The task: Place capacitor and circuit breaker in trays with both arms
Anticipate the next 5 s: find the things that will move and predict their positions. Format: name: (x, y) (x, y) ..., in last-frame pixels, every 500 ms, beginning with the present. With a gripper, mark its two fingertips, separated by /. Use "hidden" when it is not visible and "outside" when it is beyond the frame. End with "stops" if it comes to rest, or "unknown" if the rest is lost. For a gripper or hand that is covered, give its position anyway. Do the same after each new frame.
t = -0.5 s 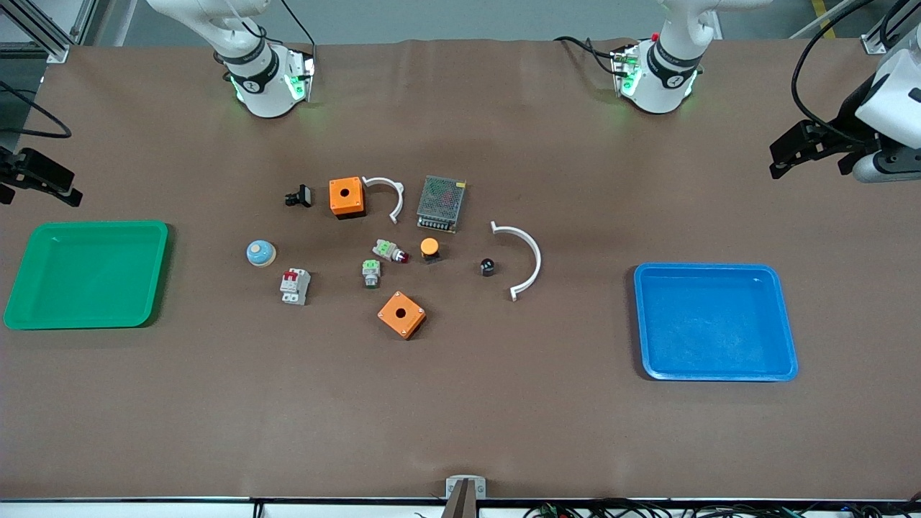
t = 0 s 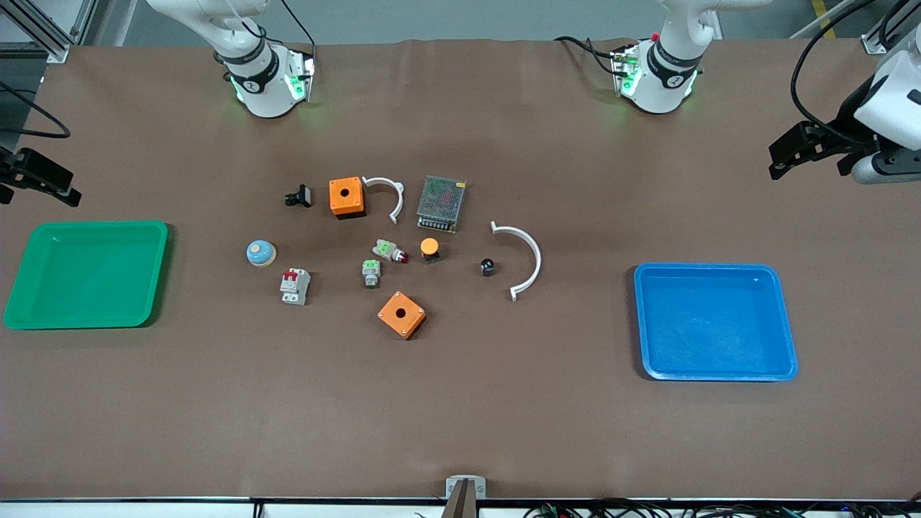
white circuit breaker with red switches: (295, 286) (295, 286) (295, 286) (295, 286) (295, 286) (295, 286) (295, 286) (292, 286) (282, 286) (272, 286) (213, 278)
small black cylindrical capacitor: (486, 266) (486, 266) (486, 266) (486, 266) hidden hidden hidden hidden hidden hidden (692, 302)
robot's left gripper: (773, 176)/(835, 172) (708, 217)/(765, 219) (609, 259)/(658, 263) (525, 263)/(567, 259) (478, 259)/(510, 249) (472, 264)/(497, 254) (476, 267)/(497, 259) (480, 269)/(492, 264) (521, 296)/(534, 290) (617, 306)/(632, 301) (695, 309)/(710, 306)
robot's right gripper: (14, 198)/(76, 200) (29, 205)/(90, 207) (143, 256)/(191, 253) (187, 285)/(229, 281) (247, 284)/(288, 282) (263, 288)/(301, 286) (261, 287)/(300, 287) (266, 284)/(304, 284) (274, 284)/(300, 285) (279, 286)/(295, 286) (200, 276)/(217, 278)

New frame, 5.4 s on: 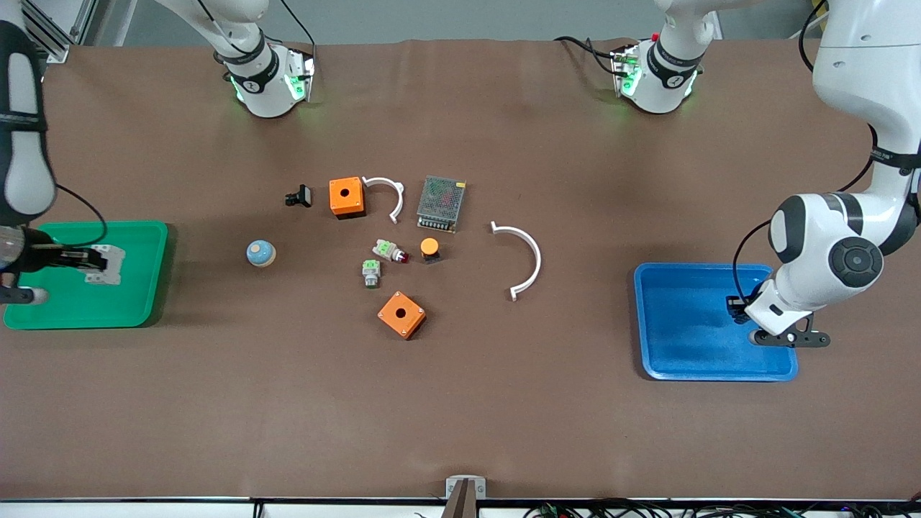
white circuit breaker with red switches: (104, 265) (77, 265) (91, 266) stops
small black cylindrical capacitor: (734, 305) (745, 309) (745, 313) (738, 317) (751, 325) stops
robot's left gripper: (735, 314)/(750, 315) (744, 319)/(759, 323) (745, 322)/(760, 326) (730, 326)/(766, 335) (753, 307)/(797, 314) (811, 256)/(865, 255) (819, 227)/(879, 228) (787, 191)/(846, 190) (785, 171)/(843, 170) (781, 161)/(841, 162) (761, 161)/(822, 161)
robot's right gripper: (84, 263)/(102, 264) (58, 264)/(75, 263) (77, 266)/(92, 265) (80, 271)/(96, 270) (58, 271)/(89, 271) (34, 240)/(78, 240) (95, 228)/(139, 230) (103, 216)/(152, 217) (34, 194)/(93, 195) (11, 196)/(73, 197) (15, 202)/(76, 204)

